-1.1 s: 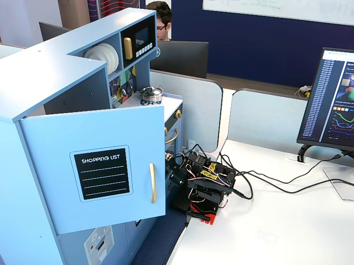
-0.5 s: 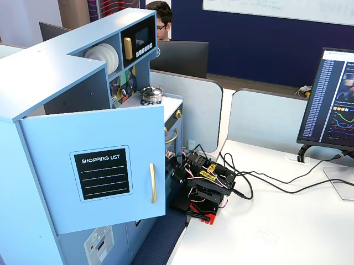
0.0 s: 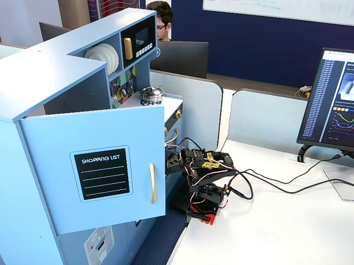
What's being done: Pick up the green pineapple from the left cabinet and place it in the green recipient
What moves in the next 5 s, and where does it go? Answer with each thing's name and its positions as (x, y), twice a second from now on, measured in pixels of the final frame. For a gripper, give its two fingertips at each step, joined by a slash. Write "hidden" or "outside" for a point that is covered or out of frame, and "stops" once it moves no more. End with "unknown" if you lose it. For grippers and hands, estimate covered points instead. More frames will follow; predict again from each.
black robot gripper: (136, 168)/(134, 171) (128, 167)/(125, 174) (121, 167)/(116, 177) (110, 168)/(106, 178) (103, 172)/(100, 180) (105, 167)/(103, 173) (116, 153)/(113, 159) (133, 132)/(131, 138) (123, 110)/(119, 115) (113, 110)/(106, 117) (132, 119)/(126, 128)

